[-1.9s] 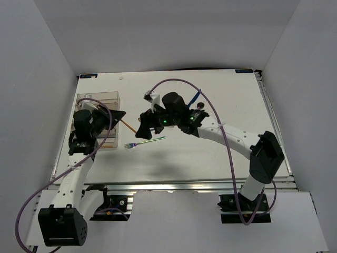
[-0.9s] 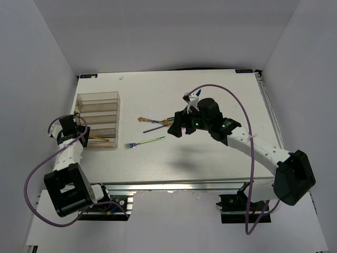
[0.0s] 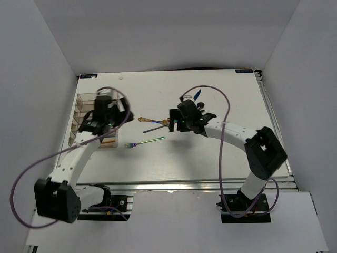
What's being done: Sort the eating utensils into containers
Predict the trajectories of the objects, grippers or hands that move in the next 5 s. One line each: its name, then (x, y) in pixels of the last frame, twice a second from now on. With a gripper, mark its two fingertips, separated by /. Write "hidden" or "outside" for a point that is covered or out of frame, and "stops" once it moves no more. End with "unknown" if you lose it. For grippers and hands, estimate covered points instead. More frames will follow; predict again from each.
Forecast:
dark blue chopstick: (160, 127) (160, 127) (160, 127) (158, 124) (157, 126) (155, 129) (151, 134) (138, 122) (113, 112) hidden hidden
robot's left gripper: (115, 120)/(131, 115) (142, 123)/(154, 128) (149, 127)/(156, 131) (154, 131)/(155, 131) (152, 132)/(152, 132) (150, 133)/(150, 133) (146, 141)/(147, 141) (145, 137)/(145, 137) (114, 115)/(114, 115) (94, 129)/(94, 129) (101, 135)/(101, 135)
robot's right gripper: (170, 127)/(185, 126) (192, 125)/(208, 123) (193, 135)/(208, 131) (193, 134)/(208, 130) (194, 134)/(209, 130) (193, 135)/(208, 131) (193, 135)/(208, 131) (193, 135)/(207, 131) (193, 136)/(207, 131) stops

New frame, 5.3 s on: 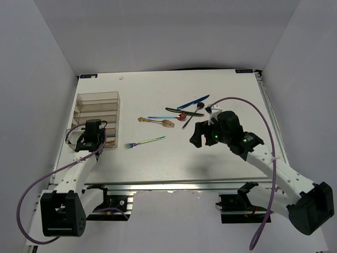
iridescent fork: (145, 142) (145, 142) (145, 143) (145, 146) (148, 141) (141, 135) (126, 132) (106, 123) (95, 121) (96, 124) (98, 130)
robot's left gripper: (100, 136)/(100, 130) (92, 128)/(99, 111) (89, 130)/(104, 120) (96, 131)/(111, 123) (118, 140)/(126, 129) (126, 134)/(131, 124) (133, 128)/(133, 128) (93, 115)/(93, 115) (90, 120)/(90, 120) (90, 123)/(90, 114) (75, 109)/(78, 91)
robot's right gripper: (190, 140)/(204, 135) (160, 147)/(169, 136) (146, 149)/(149, 138) (146, 146)/(146, 146) (150, 139)/(150, 139) (141, 137)/(141, 137) (131, 139)/(134, 134) (164, 127)/(178, 119) (173, 133)/(187, 124) (173, 135)/(186, 127) (172, 131)/(186, 123)

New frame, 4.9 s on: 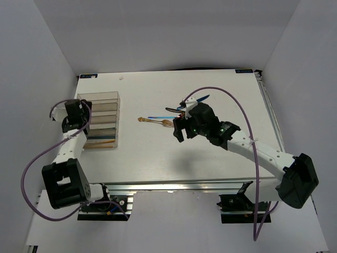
ornate gold fork: (156, 122) (156, 122) (156, 122) (157, 125) (158, 127) (147, 125) (131, 120) (115, 114) (101, 114) (91, 118) (91, 120)
robot's left gripper: (85, 120)/(87, 104) (73, 112)/(83, 96) (95, 130)/(108, 122) (90, 134)/(103, 123) (90, 132)/(103, 122) (91, 128)/(105, 119) (79, 129)/(93, 117) (100, 111)/(108, 102) (106, 104)/(106, 104) (83, 112)/(83, 112) (84, 119)/(85, 109)
robot's right gripper: (174, 133)/(188, 125) (166, 128)/(177, 119) (160, 126)/(164, 119) (161, 125)/(162, 122) (160, 127)/(160, 127) (149, 125)/(149, 125) (115, 107)/(115, 107) (116, 111)/(116, 111) (111, 118)/(114, 111) (156, 124)/(168, 113) (167, 132)/(179, 120)

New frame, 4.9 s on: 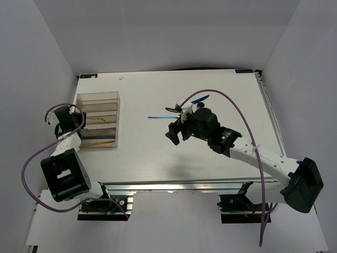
ornate gold fork: (90, 119) (98, 124) stops
iridescent spoon with blue handle: (167, 117) (167, 117) (167, 117) (167, 117) (168, 116) (168, 114) (167, 114) (167, 114) (170, 124) (166, 127) (132, 103)
robot's left gripper: (84, 116)/(84, 113) (84, 126)/(87, 110) (103, 100)/(117, 91) (158, 106)/(170, 113) (169, 118)/(175, 125) (171, 115)/(176, 123) (173, 112)/(177, 119) (170, 114)/(173, 119) (173, 122)/(174, 123) (168, 128)/(168, 128) (133, 95)/(133, 95)
robot's right gripper: (166, 133)/(177, 122) (168, 130)/(181, 120) (178, 119)/(193, 117) (195, 134)/(210, 132) (195, 141)/(209, 138) (194, 141)/(208, 138) (194, 142)/(208, 138) (193, 143)/(207, 139) (194, 142)/(207, 137) stops

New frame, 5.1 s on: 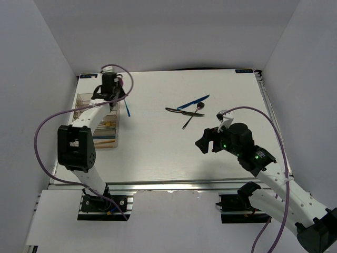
iridescent spoon with blue handle: (124, 97) (102, 96) (98, 103) (97, 111) (98, 119) stops
dark spoon: (193, 115) (193, 115) (193, 115) (193, 115) (193, 115) (193, 115) (193, 115) (193, 115) (193, 115) (194, 115) (200, 118)
robot's left gripper: (124, 94)/(124, 94) (97, 95)/(97, 95) (89, 104)/(89, 104) (94, 110)/(94, 101) (96, 85)/(105, 71) (170, 99)/(183, 101) (193, 122)/(200, 125) (191, 116)/(199, 120) (188, 115)/(195, 118) (193, 115)/(197, 118) (199, 120)/(200, 121)
robot's right gripper: (196, 142)/(210, 137) (195, 145)/(209, 141) (194, 147)/(207, 142) (193, 146)/(207, 142) (198, 128)/(214, 131) (209, 124)/(224, 130) (218, 130)/(233, 135) (217, 132)/(233, 136) (218, 130)/(234, 134) stops

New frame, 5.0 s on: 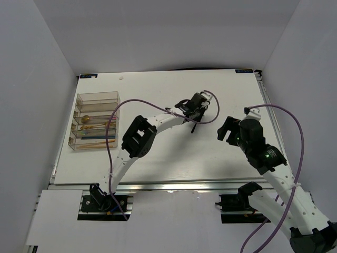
dark spoon: (200, 118) (210, 134) (205, 141) (186, 126) (120, 96) (97, 95) (92, 102) (95, 108) (98, 112) stops
robot's left gripper: (198, 120)/(199, 120) (210, 136)/(210, 136) (204, 143)/(204, 143) (188, 125)/(188, 125) (116, 96)/(116, 95) (97, 95)/(97, 94) (92, 104)/(92, 104) (96, 109)/(96, 107) (97, 110)/(97, 96) (105, 99)/(119, 90) (100, 132)/(117, 127)
robot's right gripper: (219, 130)/(235, 134) (221, 129)/(237, 133) (221, 130)/(237, 134) (221, 130)/(238, 134) (219, 131)/(236, 134) (216, 131)/(232, 133) (213, 133)/(228, 134) (211, 134)/(226, 135) (206, 135)/(222, 135) (193, 125)/(208, 126) (183, 98)/(196, 106)

